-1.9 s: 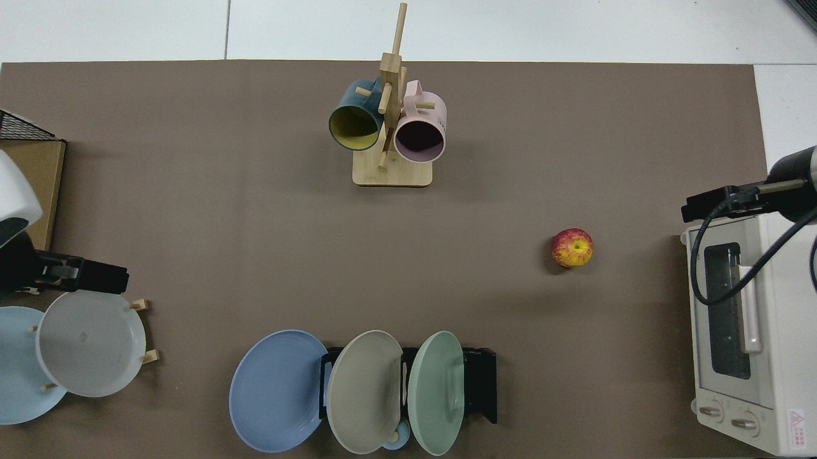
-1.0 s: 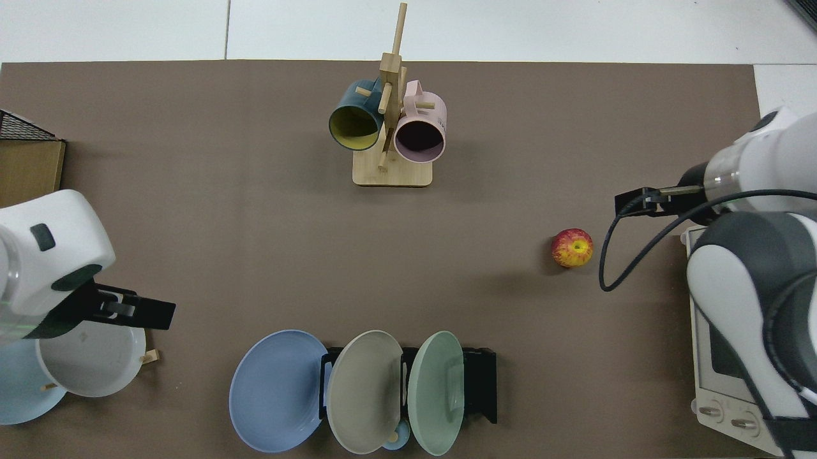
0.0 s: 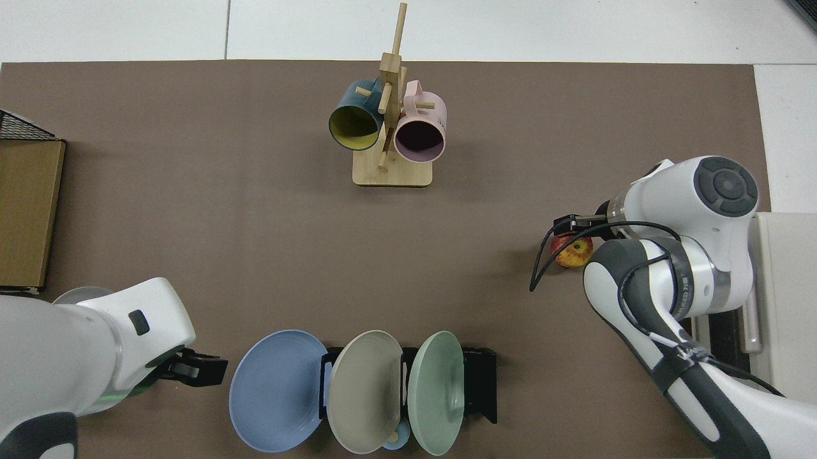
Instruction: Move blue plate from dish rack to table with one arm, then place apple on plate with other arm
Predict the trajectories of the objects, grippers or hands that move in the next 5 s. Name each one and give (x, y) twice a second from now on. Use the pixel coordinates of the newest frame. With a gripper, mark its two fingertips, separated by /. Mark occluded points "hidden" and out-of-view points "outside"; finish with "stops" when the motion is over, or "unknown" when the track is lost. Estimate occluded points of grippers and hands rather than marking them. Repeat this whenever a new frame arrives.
blue plate: (278, 390) (278, 390) (278, 390) (278, 390) (278, 390) (278, 390) (278, 390) (273, 382) (248, 311) (292, 253) (362, 246)
red-yellow apple: (572, 247) (572, 247) (572, 247) (571, 248) (569, 250) (571, 250) (572, 249) (577, 241) (599, 228) (597, 216) (562, 220)
robot's left gripper: (212, 365)/(144, 349) (220, 370)/(155, 355) (235, 367)/(174, 354) (238, 368)/(179, 356) (248, 365)/(190, 354) (263, 379)/(209, 367) (256, 381)/(234, 376) (228, 371)/(225, 370) (192, 305)/(189, 305) (244, 251)/(240, 251) (323, 248)/(321, 249)
robot's right gripper: (610, 234)/(564, 233) (590, 238)/(545, 238) (596, 234)/(551, 234) (597, 239)/(551, 239) (593, 248)/(549, 249) (591, 246)/(550, 247) (587, 246)/(553, 247) (593, 237)/(558, 237) (615, 224)/(575, 223) (615, 214)/(573, 207) (580, 220)/(538, 207)

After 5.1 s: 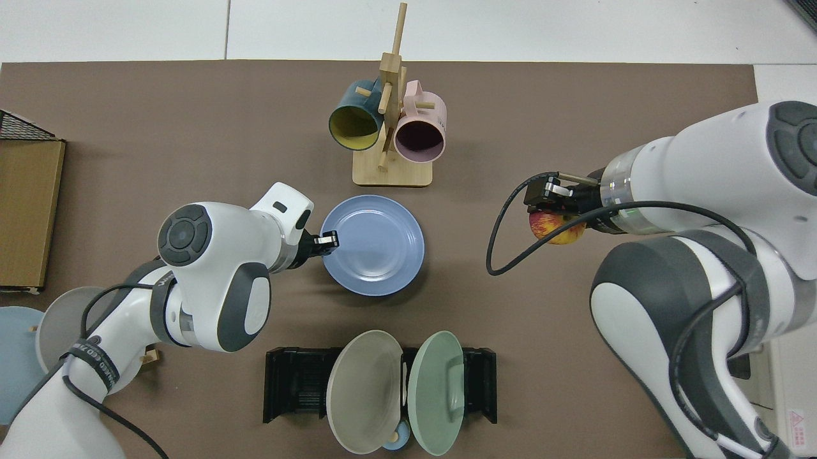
blue plate: (373, 245) (386, 247) (384, 247) (384, 247) (384, 251) (384, 260) stops
red-yellow apple: (557, 221) (520, 239) (470, 261) (424, 278) hidden hidden (398, 280) stops
robot's left gripper: (330, 249)/(328, 250) (349, 250)/(333, 253) (337, 241)/(292, 240) (247, 241)/(192, 229) (223, 243)/(164, 228) (223, 243)/(165, 229) (226, 243)/(167, 229) (224, 243)/(164, 230) (218, 239)/(157, 226) (206, 237)/(140, 225) (177, 237)/(106, 232)
robot's right gripper: (574, 223)/(532, 208) (539, 244)/(499, 225) (491, 264)/(452, 245) (441, 279)/(405, 263) (419, 289)/(386, 277) (420, 277)/(377, 260) (458, 235)/(410, 215) (557, 218)/(502, 206) (693, 235)/(630, 233) (738, 236)/(673, 239) (742, 235)/(676, 238)

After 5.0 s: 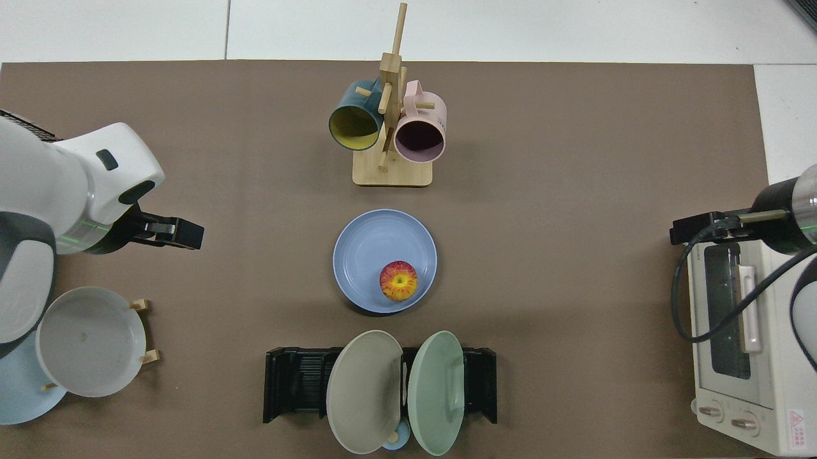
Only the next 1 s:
robot's left gripper: (175, 234)/(104, 231) (177, 220)/(106, 220) (164, 224)/(89, 224)

